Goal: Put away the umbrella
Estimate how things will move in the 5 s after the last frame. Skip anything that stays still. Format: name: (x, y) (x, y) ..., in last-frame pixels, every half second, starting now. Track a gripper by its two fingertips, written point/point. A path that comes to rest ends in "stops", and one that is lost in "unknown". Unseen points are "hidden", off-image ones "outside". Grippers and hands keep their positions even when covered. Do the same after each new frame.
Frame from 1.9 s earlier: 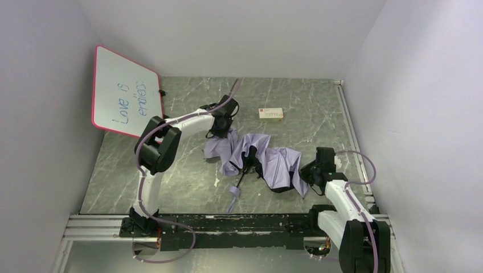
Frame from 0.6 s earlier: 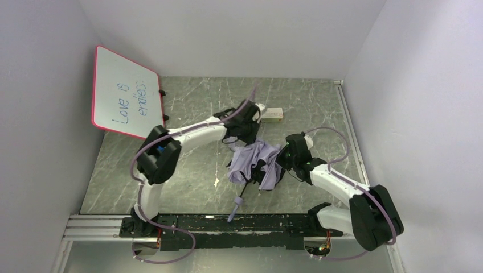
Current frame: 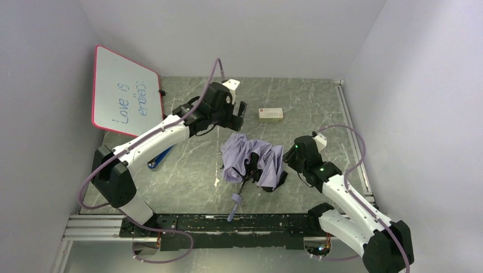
lavender folding umbrella: (253, 162) (253, 162) (253, 162) (253, 162) (253, 163) (253, 163) (245, 154) (238, 143) (231, 130) (226, 127) (222, 143)
robot's left gripper: (225, 116)/(244, 124) (247, 144)/(266, 155) (247, 153)/(266, 165) (243, 156)/(261, 167) (242, 160)/(258, 169) (248, 163)/(252, 165) (239, 146)/(243, 148) (232, 127)/(236, 129) (227, 123)/(229, 126) (218, 116)/(221, 119) (220, 131)/(220, 136)
robot's right gripper: (284, 155)/(291, 160) (285, 155)/(297, 164) (283, 164)/(295, 173) (280, 167)/(291, 176) (279, 166)/(290, 175) (279, 166)/(290, 175) (282, 159)/(292, 168) (283, 155)/(294, 164) (269, 149)/(280, 155) (249, 146)/(258, 139) (237, 151)/(240, 134)

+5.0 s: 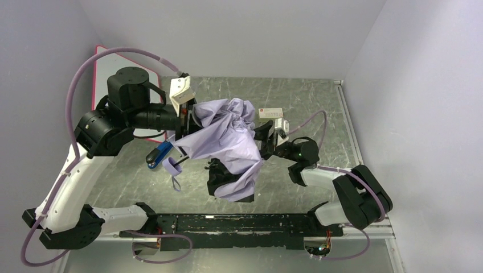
lavender folding umbrella: (222, 145) (221, 153) (220, 155) (219, 158) (225, 149) (236, 132) (242, 117) (241, 112) (243, 125) (248, 138) (250, 143)
robot's left gripper: (219, 132)/(220, 137) (220, 140)/(219, 145) (219, 143)/(218, 148) (217, 147)/(216, 152) (215, 141)/(214, 146) (228, 120)/(228, 124) (237, 101)/(239, 105) (233, 95)/(235, 98) (238, 114)/(240, 117) (246, 123)/(248, 126) (247, 126)/(248, 128)
robot's right gripper: (237, 151)/(240, 134) (246, 155)/(250, 134) (247, 150)/(253, 131) (245, 145)/(247, 137) (254, 143)/(254, 143) (254, 160)/(254, 160) (248, 178)/(248, 178) (254, 184)/(254, 184) (258, 192)/(258, 192) (261, 203)/(261, 203) (260, 204)/(260, 204)

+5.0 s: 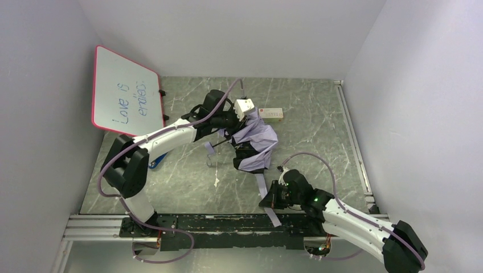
lavender folding umbrella: (250, 143) (251, 145) (250, 148) (249, 154) (248, 150) (247, 144) (247, 148) (248, 149) (248, 150) (248, 155) (249, 158)
robot's left gripper: (247, 126)/(249, 128) (250, 129)/(251, 132) (250, 132)/(251, 135) (253, 149)/(254, 152) (253, 144)/(254, 147) (253, 134)/(254, 137) (256, 142)/(256, 145) (256, 144)/(256, 146) (256, 145)/(257, 148) (256, 152)/(256, 155) (259, 157)/(259, 160)
robot's right gripper: (260, 204)/(260, 204) (258, 205)/(258, 205) (257, 205)/(257, 205) (257, 205)/(257, 205) (256, 207)/(256, 207) (259, 210)/(259, 210) (260, 210)/(260, 210) (256, 195)/(265, 195) (279, 170)/(289, 176) (283, 129)/(298, 131) (256, 118)/(267, 105)

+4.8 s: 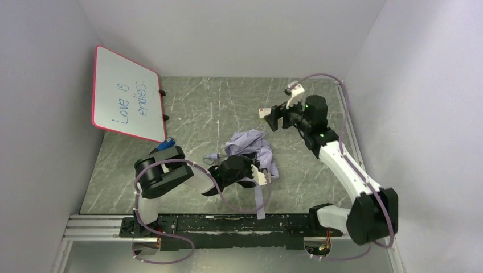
lavender folding umbrella: (249, 158) (250, 159) (251, 161) (251, 164) (252, 164) (252, 166) (251, 168) stops
robot's left gripper: (258, 155)/(259, 158) (260, 159)/(260, 161) (260, 159)/(260, 162) (256, 152)/(257, 163) (235, 139)/(244, 155) (213, 122)/(227, 134) (203, 137)/(218, 140) (199, 154)/(199, 154) (207, 159)/(207, 159) (227, 164)/(227, 164) (202, 131)/(210, 132)
robot's right gripper: (265, 117)/(280, 108) (256, 133)/(259, 117) (258, 160)/(258, 145) (259, 162)/(260, 147) (261, 163)/(261, 148) (259, 165)/(259, 156) (257, 166)/(258, 160) stops

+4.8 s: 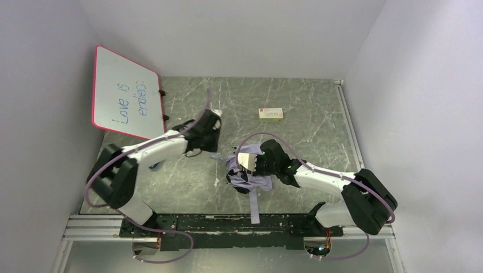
lavender folding umbrella: (249, 169) (247, 169) (245, 168) (243, 168) (243, 169) (243, 170) (243, 174) (244, 172) (244, 163) (242, 158) (241, 159)
robot's left gripper: (214, 147)/(218, 148) (212, 122)/(219, 125) (228, 131)/(234, 142) (239, 147)/(242, 166) (240, 157)/(241, 175) (241, 169)/(242, 175) (241, 169)/(242, 174) (238, 161)/(238, 167) (238, 154)/(238, 159) (235, 148)/(236, 154) (238, 148)/(237, 152)
robot's right gripper: (254, 167)/(255, 162) (253, 170)/(253, 165) (251, 169)/(250, 165) (251, 170)/(250, 166) (251, 170)/(250, 167) (251, 171)/(250, 168) (252, 181)/(250, 168) (256, 175)/(262, 161) (273, 150)/(288, 142) (285, 130)/(299, 128) (258, 128)/(267, 119)

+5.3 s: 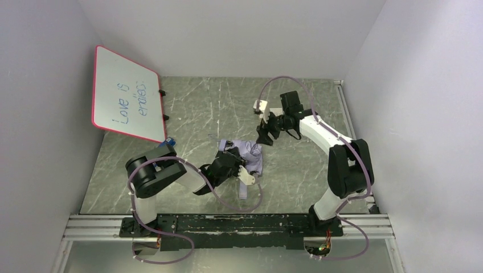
robot's left gripper: (239, 149)/(238, 152) (239, 150)/(238, 153) (239, 151)/(238, 153) (238, 142)/(239, 160) (203, 135)/(223, 152) (186, 120)/(209, 126) (212, 107)/(229, 122) (231, 129)/(236, 149) (239, 149)/(238, 165) (233, 158)/(233, 173) (235, 160)/(235, 173)
robot's right gripper: (256, 142)/(260, 129) (247, 152)/(248, 138) (248, 161)/(249, 148) (249, 158)/(250, 150) (249, 158)/(250, 150) (248, 161)/(250, 152) (246, 168)/(248, 159) (246, 172)/(247, 165) stops

